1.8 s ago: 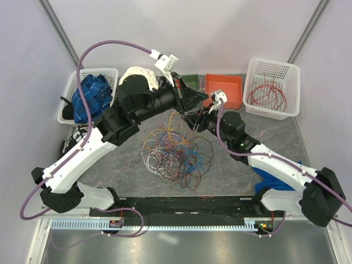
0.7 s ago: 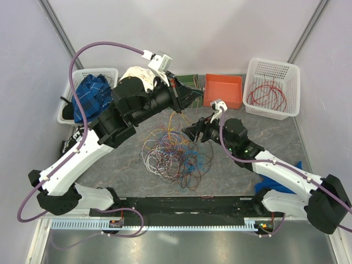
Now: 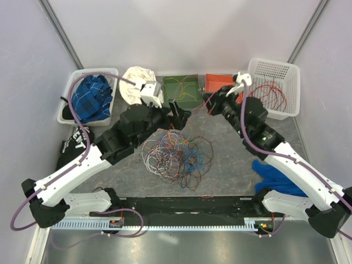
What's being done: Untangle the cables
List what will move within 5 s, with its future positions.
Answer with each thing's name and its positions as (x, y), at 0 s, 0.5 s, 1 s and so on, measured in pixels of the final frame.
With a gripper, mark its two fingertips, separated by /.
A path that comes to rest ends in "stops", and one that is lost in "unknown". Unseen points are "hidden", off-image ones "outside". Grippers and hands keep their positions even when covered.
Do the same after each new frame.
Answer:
thin red cable: (205, 104) (226, 58) (255, 49) (275, 51) (272, 62) (269, 72) (267, 79) stops
dark brown cable: (195, 157) (195, 157) (195, 157) (195, 157) (195, 157) (195, 157) (195, 157) (193, 158) (188, 158) (183, 158) (182, 158)
dark brown cable: (190, 169) (190, 169) (190, 169) (190, 169) (190, 169) (190, 169) (190, 169) (189, 169) (187, 170) (183, 170) (181, 170)
robot's left gripper: (171, 109)/(190, 112) (148, 133)/(165, 127) (150, 151)/(165, 144) (154, 159)/(171, 153) (161, 160)/(178, 156) (161, 154)/(177, 151) (157, 155)/(171, 152) (155, 161)/(169, 158) (152, 156)/(165, 153) (151, 155)/(164, 152) (153, 156)/(167, 153)
robot's right gripper: (203, 93)/(203, 93) (242, 49)/(242, 49) (277, 57)/(277, 57) (274, 61)/(284, 70) (273, 75)/(283, 86) (215, 92)/(227, 97) (180, 147)/(193, 143) (181, 149)/(190, 146) (171, 141)/(171, 141) (173, 139)/(184, 133) (179, 176)/(189, 169)

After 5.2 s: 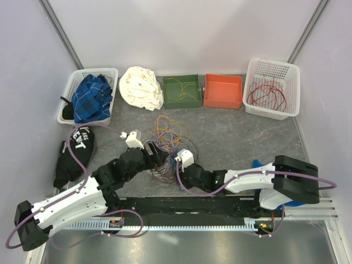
dark brown cable: (183, 157) (182, 157) (183, 157) (184, 151) (185, 146) (184, 144) (172, 129) (177, 115) (189, 105) (198, 99) (215, 64)
robot's left gripper: (154, 156)/(167, 153) (153, 156)/(166, 154) (151, 147)/(164, 145) (159, 143)/(169, 147) (175, 145)/(185, 154) (184, 140)/(184, 140) (172, 103)/(172, 103) (183, 89)/(183, 89) (186, 93)/(186, 93) (170, 94)/(175, 97) (144, 126)/(163, 127)
robot's right gripper: (176, 180)/(185, 172) (179, 169)/(179, 169) (183, 148)/(183, 148) (189, 141)/(189, 141) (190, 134)/(190, 134) (191, 133)/(191, 133) (199, 138)/(214, 131) (186, 145)/(200, 134) (171, 140)/(184, 131) (177, 130)/(177, 130) (218, 64)/(218, 64)

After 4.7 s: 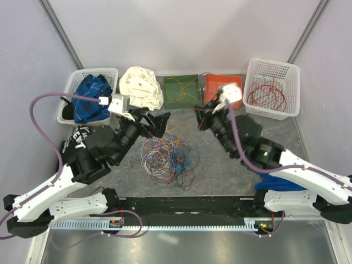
dark brown cable: (202, 96) (226, 35) (234, 40) (231, 60) (226, 75) (221, 82) (218, 89) (218, 93) stops
robot's left gripper: (149, 108)/(169, 112) (146, 135)/(164, 134) (155, 148)/(171, 147) (161, 155)/(178, 155) (162, 154)/(179, 154) (162, 154)/(179, 154) (161, 154)/(178, 154) (161, 155)/(177, 155) (160, 155)/(176, 155) (155, 151)/(171, 150) (152, 153)/(169, 152)
robot's right gripper: (194, 102)/(194, 102) (222, 44)/(222, 44) (230, 51)/(230, 51) (226, 61)/(226, 61) (224, 62)/(224, 62) (211, 61)/(211, 61) (210, 81)/(210, 81) (208, 85)/(208, 85) (207, 87)/(219, 90) (183, 127)/(196, 126) (192, 147)/(204, 145)

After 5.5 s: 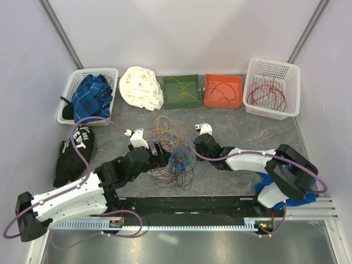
dark brown cable: (184, 168) (182, 160) (179, 151) (177, 141) (182, 134) (177, 135) (162, 127) (175, 125) (181, 121) (183, 119) (183, 119)
robot's left gripper: (153, 155)/(169, 153) (152, 153)/(169, 152) (152, 145)/(163, 148) (159, 142)/(172, 146) (170, 140)/(172, 140) (163, 96)/(163, 96) (174, 81)/(174, 81) (180, 80)/(180, 80) (185, 82)/(185, 82) (182, 81)/(182, 81) (185, 82)/(185, 82)
robot's right gripper: (197, 152)/(197, 152) (183, 137)/(183, 137) (187, 118)/(187, 118) (186, 111)/(186, 111) (190, 108)/(190, 108) (200, 129)/(213, 123) (200, 132)/(213, 124) (177, 138)/(189, 126) (170, 135)/(184, 125) (175, 135)/(189, 124) (180, 133)/(197, 121)

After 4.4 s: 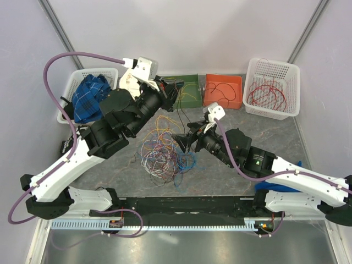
dark brown cable: (183, 119) (183, 119) (187, 120) (192, 111) (202, 95) (219, 74) (227, 67) (225, 80) (222, 89) stops
robot's left gripper: (183, 81)/(183, 81) (185, 82)/(185, 82) (185, 83)/(185, 83) (183, 84)/(183, 84) (163, 102)/(184, 109) (156, 132)/(174, 136) (154, 144)/(171, 147) (155, 148)/(172, 150) (156, 151)/(173, 153) (156, 152)/(173, 153) (153, 158)/(170, 155)
robot's right gripper: (173, 134)/(187, 124) (182, 132)/(198, 121) (175, 131)/(191, 120) (187, 115)/(187, 115) (193, 105)/(193, 105) (220, 65)/(220, 65) (224, 53)/(224, 53) (219, 66)/(228, 68) (213, 80)/(227, 83) (187, 115)/(199, 115) (177, 152)/(188, 148)

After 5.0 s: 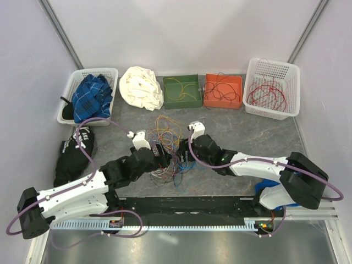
dark brown cable: (166, 168) (166, 168) (166, 168) (167, 162) (174, 140) (174, 139) (173, 136) (172, 137) (163, 82) (177, 85) (177, 88)
robot's left gripper: (153, 158)/(170, 155) (151, 161)/(167, 157) (151, 162)/(167, 158) (149, 161)/(164, 157) (149, 148)/(162, 145) (153, 136)/(165, 140) (168, 133)/(182, 142) (186, 122)/(186, 122) (180, 77)/(180, 77) (188, 86)/(188, 86) (180, 88)/(192, 93)
robot's right gripper: (177, 152)/(188, 148) (179, 161)/(190, 155) (178, 157)/(190, 150) (179, 145)/(179, 145) (183, 115)/(183, 115) (180, 119)/(180, 119) (176, 109)/(176, 109) (179, 116)/(184, 112) (204, 130)/(218, 122) (175, 130)/(189, 119) (173, 118)/(173, 118)

